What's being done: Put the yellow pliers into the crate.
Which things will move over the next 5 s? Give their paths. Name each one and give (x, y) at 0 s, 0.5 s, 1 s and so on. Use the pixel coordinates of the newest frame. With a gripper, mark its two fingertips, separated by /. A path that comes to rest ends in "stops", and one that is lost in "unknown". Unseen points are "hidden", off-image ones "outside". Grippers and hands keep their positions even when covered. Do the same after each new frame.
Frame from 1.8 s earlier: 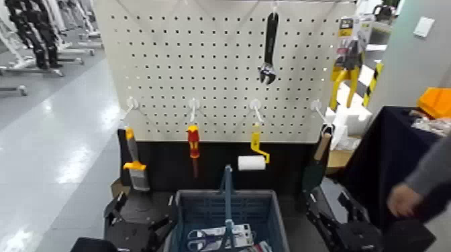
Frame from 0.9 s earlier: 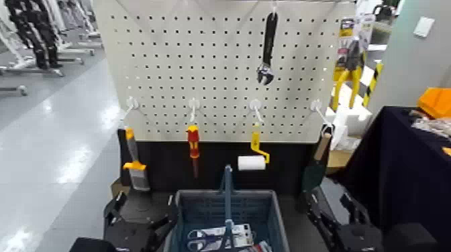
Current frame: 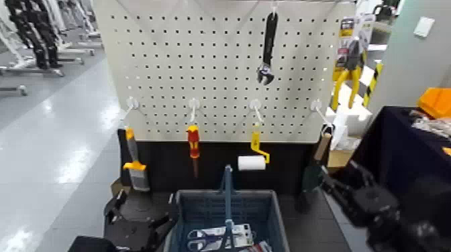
yellow pliers in packaging: (350, 61) (340, 60) (344, 61) (342, 60) (338, 60) (343, 60) (340, 53) (342, 50) (344, 45) (349, 39) (357, 39)
robot's left gripper: (126, 195)/(174, 199) (129, 193)/(176, 197) (131, 192)/(178, 197) (133, 191)/(180, 196) stops
robot's right gripper: (320, 175)/(348, 169) (343, 137)/(374, 126) (349, 109)/(376, 95) (352, 89)/(375, 74) (351, 75)/(372, 59) (343, 68)/(359, 53) (339, 59)/(342, 56) (342, 54)/(343, 53) (343, 51)/(344, 49) (349, 41)/(351, 39) (359, 42)/(360, 40)

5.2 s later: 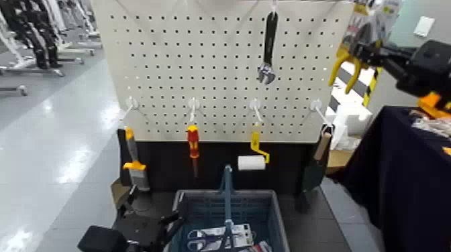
yellow pliers in packaging: (360, 42) (333, 101) (296, 155) (274, 184) (259, 201) (252, 208) (252, 212) (259, 222) (255, 220) (232, 226) (228, 229)
robot's left gripper: (138, 190)/(184, 197) (140, 191)/(186, 198) (141, 192)/(187, 200) (140, 193)/(186, 200) (140, 192)/(186, 200) (140, 192)/(186, 199) (141, 191)/(187, 198) (140, 191)/(186, 198) (139, 192)/(186, 199) (137, 193)/(184, 200) (132, 197)/(179, 203)
robot's right gripper: (359, 50)/(361, 48) (328, 115)/(329, 113) (294, 161)/(295, 160) (273, 189)/(274, 188) (259, 205)/(260, 204) (252, 210)/(253, 209) (253, 213)/(254, 212) (253, 219)/(264, 204) (265, 203)/(290, 181) (288, 199)/(326, 183) (302, 218)/(347, 211)

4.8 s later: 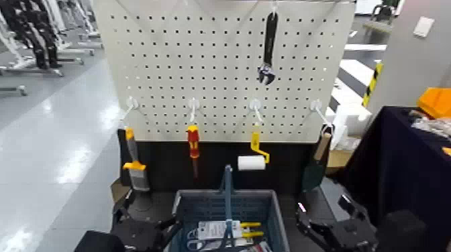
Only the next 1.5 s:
robot's left gripper: (134, 195)/(181, 201) (128, 205)/(177, 210) (116, 226)/(168, 225) (118, 227)/(169, 226)
robot's right gripper: (298, 211)/(342, 201) (302, 234)/(348, 229) (299, 243)/(344, 238) (300, 241)/(347, 237)

